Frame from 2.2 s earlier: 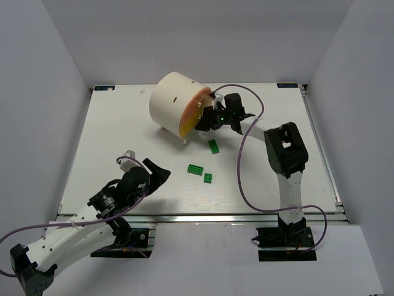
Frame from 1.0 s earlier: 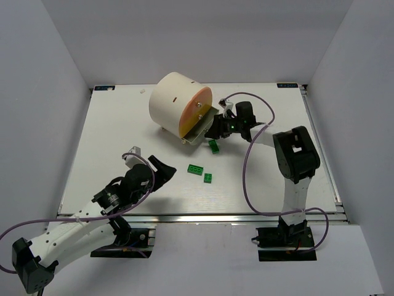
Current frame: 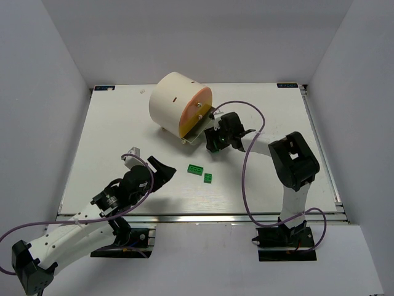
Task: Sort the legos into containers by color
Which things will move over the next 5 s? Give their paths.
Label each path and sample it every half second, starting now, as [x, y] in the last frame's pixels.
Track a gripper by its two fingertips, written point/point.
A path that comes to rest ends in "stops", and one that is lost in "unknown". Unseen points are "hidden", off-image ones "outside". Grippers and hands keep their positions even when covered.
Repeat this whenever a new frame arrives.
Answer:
green rectangular lego brick: [214, 146] [211, 140] [209, 133] [205, 126] [196, 131] hidden hidden hidden hidden hidden hidden
robot's left gripper: [163, 177]/[174, 169] [163, 177]/[174, 169] [163, 177]/[174, 169] [162, 176]/[173, 168] [162, 176]/[173, 169] [163, 177]/[175, 169] [178, 174]/[188, 165] [183, 175]/[194, 164] [161, 188]/[171, 174] [161, 190]/[171, 175] [170, 186]/[180, 172]
robot's right gripper: [207, 147]/[218, 142] [214, 147]/[220, 145] [215, 143]/[218, 136] [206, 130]/[205, 123] [197, 132]/[194, 126] [197, 134]/[192, 124] [208, 135]/[209, 128] [222, 196]/[219, 177] [213, 192]/[212, 174] [206, 181]/[207, 172] [207, 158]/[207, 150]

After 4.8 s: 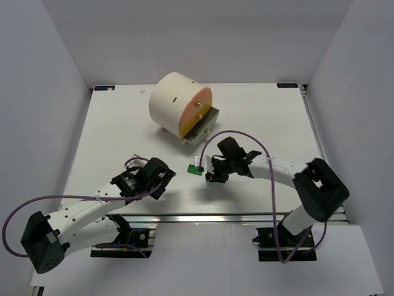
small green square lego brick: [209, 178] hidden hidden hidden hidden [199, 126] [199, 126] [199, 126] [199, 126] [199, 126] hidden
green rectangular lego brick: [195, 170] [195, 170] [195, 170] [195, 170] [195, 170] [195, 170] [193, 169] [190, 169] [192, 162] [196, 150] [195, 134]
robot's left gripper: [164, 188]/[174, 173] [179, 177]/[190, 164] [182, 176]/[193, 163] [183, 177]/[194, 164] [186, 175]/[196, 163] [171, 176]/[175, 171] [152, 185]/[162, 173] stops
robot's right gripper: [209, 180]/[209, 173] [198, 130]/[199, 123] [192, 131]/[195, 125] [191, 135]/[196, 127] [195, 135]/[201, 125] [211, 180]/[208, 167] [202, 185]/[201, 168] [195, 179]/[197, 162] [191, 173]/[190, 166] [198, 162]/[197, 155] [199, 135]/[198, 128]

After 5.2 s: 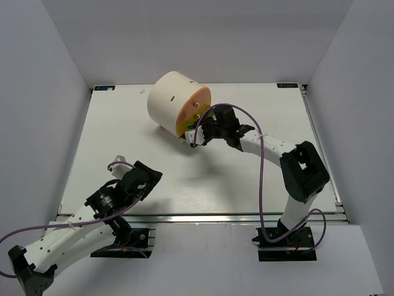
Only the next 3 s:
gray-green drawer with metal knob: [199, 126] [199, 126] [199, 126] [199, 126] [198, 125] [195, 123] [192, 122]
robot's right gripper: [196, 130]/[194, 123] [195, 129]/[191, 118] [195, 128]/[195, 128] [208, 153]/[208, 153] [201, 142]/[197, 133] [201, 142]/[195, 127] [206, 136]/[206, 136]

